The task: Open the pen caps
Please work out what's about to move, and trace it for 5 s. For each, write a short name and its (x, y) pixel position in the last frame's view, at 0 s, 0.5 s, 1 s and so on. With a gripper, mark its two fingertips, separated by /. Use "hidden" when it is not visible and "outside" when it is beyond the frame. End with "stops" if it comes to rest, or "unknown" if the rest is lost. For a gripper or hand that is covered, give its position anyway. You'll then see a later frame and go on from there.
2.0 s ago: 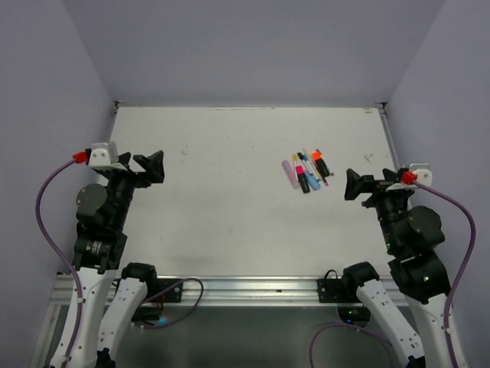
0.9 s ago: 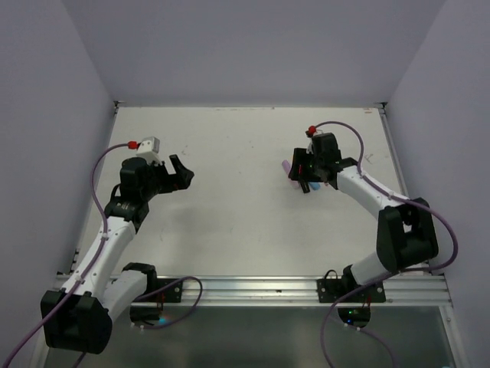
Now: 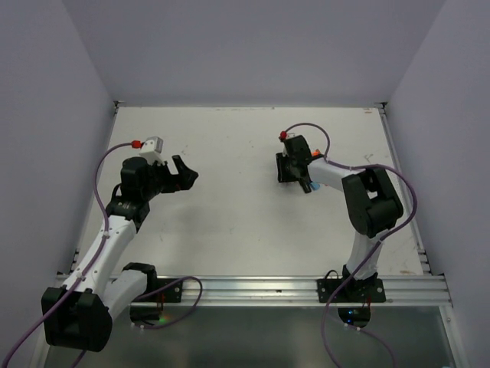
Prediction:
purple highlighter body: hidden (266, 189) (251, 183) (245, 186) (244, 186) (243, 188) (242, 192) (245, 191) (248, 196) (246, 226) (249, 208)
purple highlighter cap: hidden (262, 177) (245, 168) (239, 170) (240, 169) (238, 170) (239, 175) (244, 174) (243, 161) (218, 115) (218, 145)
robot's left gripper: (174, 176)/(197, 174) (197, 177)/(217, 177) (223, 174)/(238, 174) (237, 172)/(246, 172) (243, 171)/(245, 171) (242, 172)/(244, 173) (244, 176)/(245, 178) (248, 173)/(249, 175) (252, 168)/(253, 170) (222, 109)/(224, 112) (222, 145)/(224, 146)
robot's right gripper: (280, 179)/(287, 178) (266, 193)/(271, 192) (249, 191)/(253, 189) (244, 191)/(247, 189) (242, 192)/(246, 189) (237, 202)/(240, 193) (236, 201)/(237, 199) (239, 202)/(239, 199) (241, 198)/(241, 196) (242, 239)/(242, 237) (245, 217)/(247, 216)

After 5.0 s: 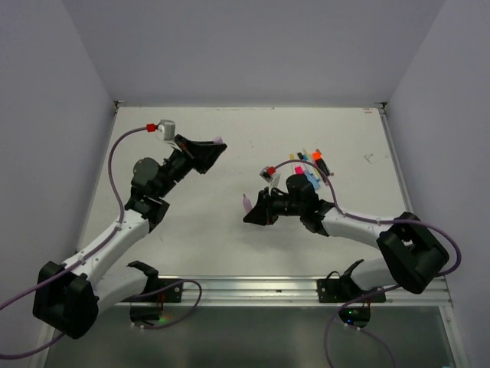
purple highlighter body: (249, 209) (254, 207) (245, 207) (238, 213) stops
purple highlighter cap: (218, 142) (219, 192) (220, 210) (223, 208) stops
thin white and yellow pen body: (294, 170) (294, 170) (294, 170) (294, 170) (294, 170) hidden (292, 170) (278, 177) (245, 184) (238, 188) (237, 188)
yellow pen cap: (292, 157) (292, 157) (292, 157) (292, 157) hidden hidden hidden (270, 166) (238, 167) hidden hidden
robot's left gripper: (222, 143)/(224, 144) (220, 196)/(223, 195) (219, 210)/(223, 209) (215, 209)/(225, 207) (203, 185)/(226, 181) (181, 165)/(208, 164) (177, 171)/(205, 171) (186, 172)/(212, 173) (213, 167)/(232, 167) (225, 169)/(238, 168) (234, 170)/(236, 169)
robot's right gripper: (244, 219)/(246, 217) (251, 216)/(254, 215) (239, 216)/(244, 215) (236, 214)/(249, 213) (281, 183)/(298, 184) (289, 178)/(300, 178) (288, 173)/(296, 173) (283, 177)/(284, 177) (246, 186)/(246, 185) (238, 189)/(239, 189) (236, 189)/(238, 187)

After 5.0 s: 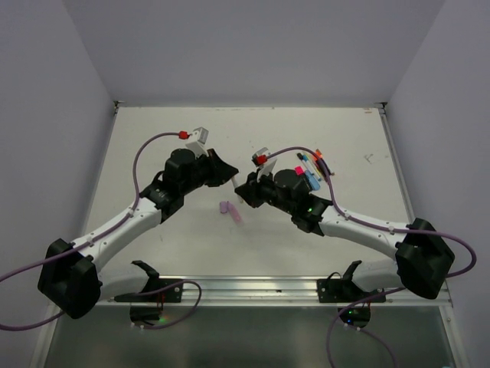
thin white and yellow pen body: (237, 188) (236, 187) (236, 186) (234, 186) (239, 186) (245, 183) (251, 201) hidden hidden (249, 215) (249, 215)
robot's left gripper: (234, 170)/(236, 170) (234, 169)/(236, 168) (232, 166)/(238, 166) (234, 164)/(235, 164) (237, 163)/(238, 162) (240, 155)/(242, 155) (193, 91)/(195, 90) (238, 170)/(239, 170) (244, 200)/(245, 200) (237, 198)/(245, 196) (227, 189)/(245, 186)
robot's right gripper: (236, 189)/(238, 188) (231, 192)/(238, 186) (231, 190)/(233, 188) (230, 191)/(233, 189) (235, 194)/(237, 192) (239, 189)/(241, 187) (247, 225)/(249, 223) (262, 212)/(265, 211) (260, 213)/(263, 212) (252, 216)/(261, 214) (273, 186)/(288, 185)

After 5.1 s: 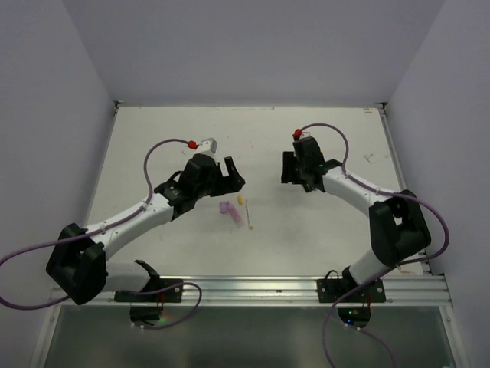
black highlighter body with pink tip: (304, 181) (303, 181) (295, 182) (259, 193) (245, 195) (242, 194) (240, 192) (240, 191) (243, 195) stops
pink highlighter cap: hidden hidden hidden (256, 181) hidden hidden (235, 181) (236, 179) (240, 183) stops
robot's left gripper: (221, 185)/(243, 181) (203, 179)/(228, 177) (206, 184)/(230, 182) (224, 180)/(245, 179) (232, 179)/(247, 177) (233, 177)/(244, 176) (239, 174)/(242, 174) (241, 169)/(244, 170) (249, 175)/(251, 177) stops
robot's right gripper: (282, 178)/(298, 178) (295, 181)/(309, 182) (294, 184)/(300, 184) (255, 194)/(261, 192) (239, 195)/(245, 192) (239, 197)/(244, 193) (238, 197)/(243, 194) (237, 208)/(249, 193) (240, 207)/(245, 192) (239, 204)/(240, 202) (240, 207)/(240, 204)

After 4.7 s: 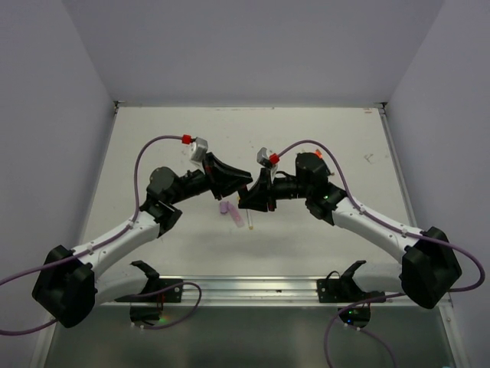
black highlighter body with pink tip: (243, 194) (246, 194) (241, 191) (239, 205) (250, 218) (268, 210) stops
pink highlighter cap: (241, 183) (244, 183) (239, 180) hidden (207, 128) (234, 166) (250, 196) (253, 210) stops
robot's left gripper: (250, 173)/(251, 176) (254, 172)/(255, 175) (247, 168)/(248, 171) (244, 165)/(245, 168) (201, 106)/(203, 110) (243, 154)/(245, 154) (256, 194)/(259, 194) (252, 200)/(257, 200) (242, 194)/(260, 192) (227, 185)/(250, 184) (224, 188)/(247, 188)
robot's right gripper: (239, 205)/(239, 203) (240, 206)/(240, 204) (236, 204)/(237, 201) (232, 202)/(233, 200) (250, 256)/(251, 254) (269, 222)/(271, 221) (269, 218)/(271, 218) (261, 214)/(271, 213) (282, 192)/(301, 191) (306, 182)/(325, 185) (304, 185)/(320, 186)

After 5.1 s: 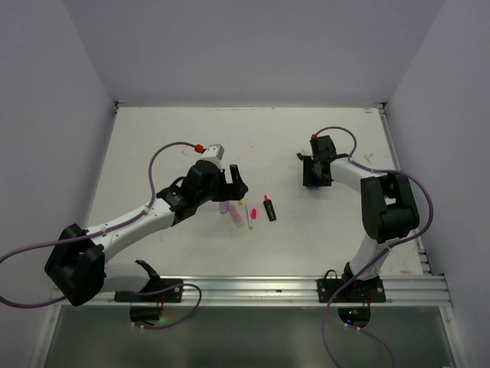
light blue highlighter: (311, 180) (282, 183) (262, 180) (258, 179) (258, 179) (247, 173) (251, 181) (252, 185) stops
robot's left gripper: (224, 189)/(247, 188) (229, 189)/(251, 189) (237, 177)/(255, 176) (248, 176)/(257, 175) (256, 174)/(257, 174) (245, 168)/(245, 168) (251, 176)/(251, 176) (251, 179)/(251, 180) (252, 181)/(252, 181) (251, 179)/(252, 180) (252, 174)/(253, 174)
robot's right gripper: (306, 185)/(318, 185) (287, 190)/(293, 189) (264, 189)/(270, 186) (258, 188)/(263, 184) (257, 188)/(263, 184) (255, 198)/(265, 186) (252, 197)/(257, 187) (252, 196)/(254, 191) (251, 196)/(252, 193) (251, 198)/(252, 194) (251, 204)/(252, 201)

